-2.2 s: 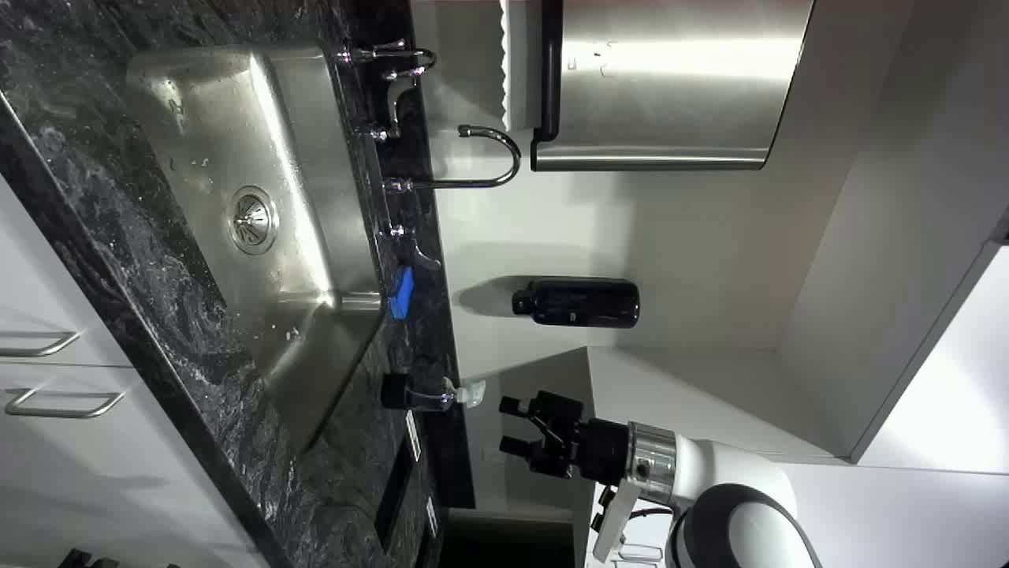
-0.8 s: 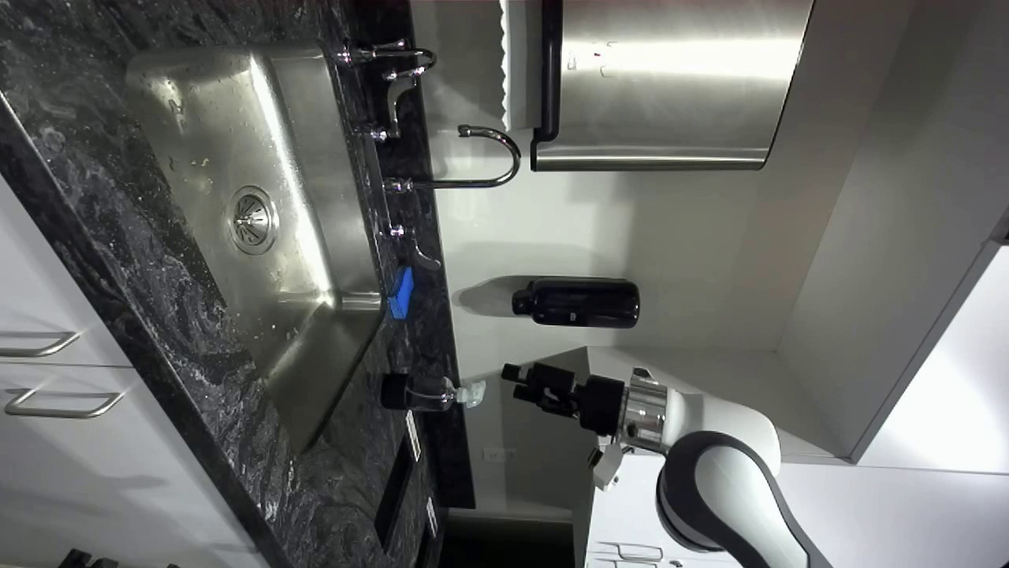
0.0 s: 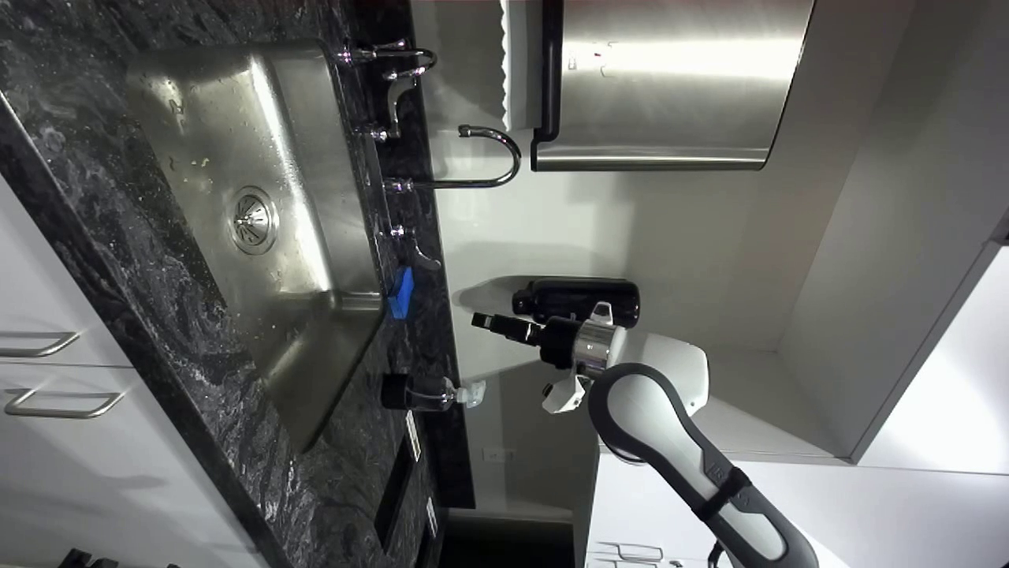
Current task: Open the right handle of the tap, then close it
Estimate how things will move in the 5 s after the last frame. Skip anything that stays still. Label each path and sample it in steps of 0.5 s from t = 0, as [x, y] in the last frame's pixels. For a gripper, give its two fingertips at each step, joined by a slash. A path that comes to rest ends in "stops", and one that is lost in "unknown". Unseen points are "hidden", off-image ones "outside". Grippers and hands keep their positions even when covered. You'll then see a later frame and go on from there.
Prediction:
gripper: [496, 325]/[475, 318] [496, 324]/[475, 318] [494, 303]/[469, 304] [484, 286]/[458, 295] [471, 277]/[445, 290] [468, 277]/[442, 290] [462, 266]/[435, 283] [462, 265]/[436, 283] [454, 261]/[428, 278] [445, 258]/[419, 275] [439, 260]/[426, 268]

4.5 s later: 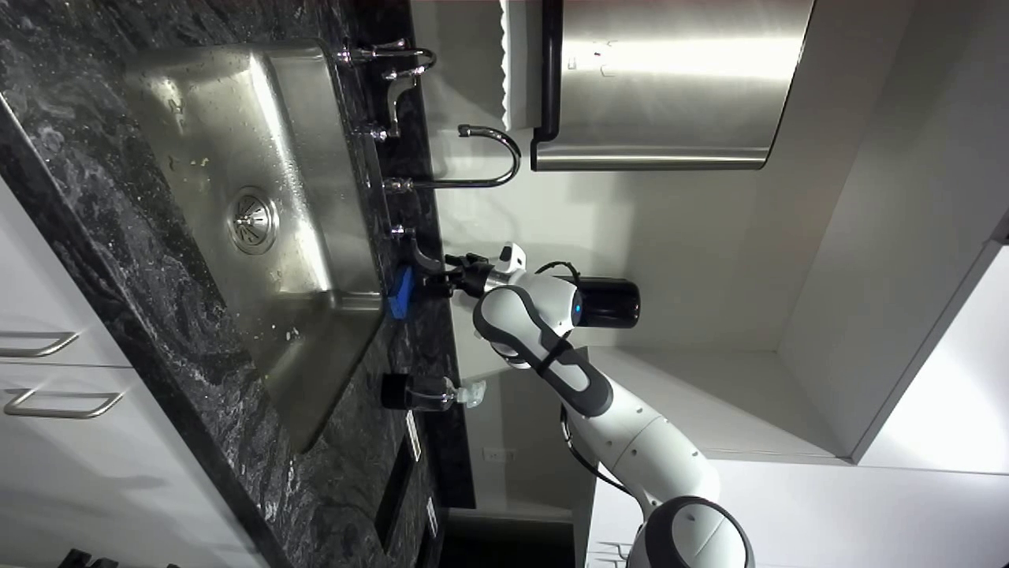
gripper: [445, 258]/[419, 275] [439, 260]/[427, 268] [438, 262]/[435, 263] stops

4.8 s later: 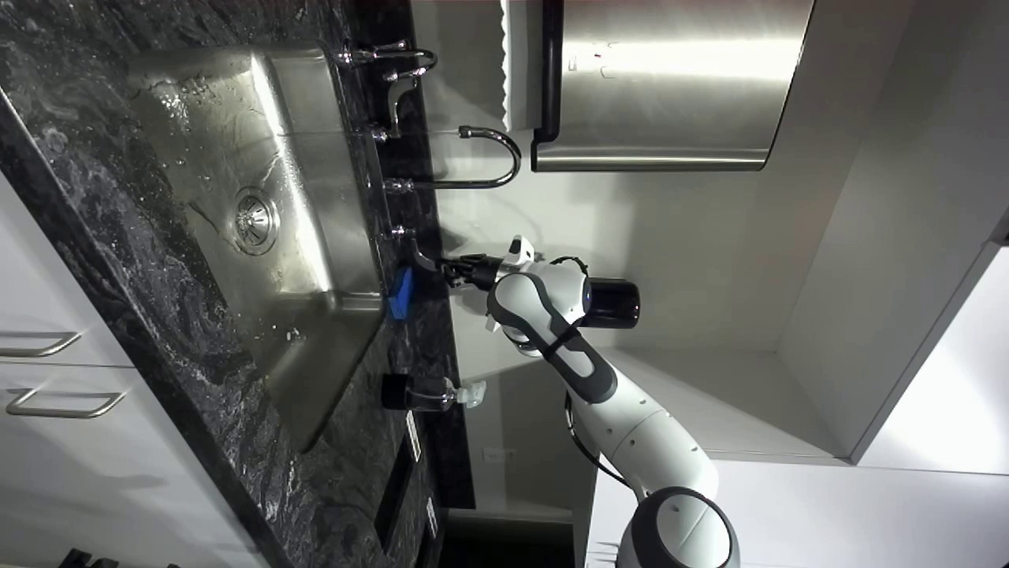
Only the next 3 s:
gripper: [439, 262]/[436, 264] [441, 259]/[438, 260] [443, 253]/[441, 254] [449, 250]/[441, 253] [464, 249]/[441, 256] [491, 255]/[462, 261] [517, 285]/[490, 286]

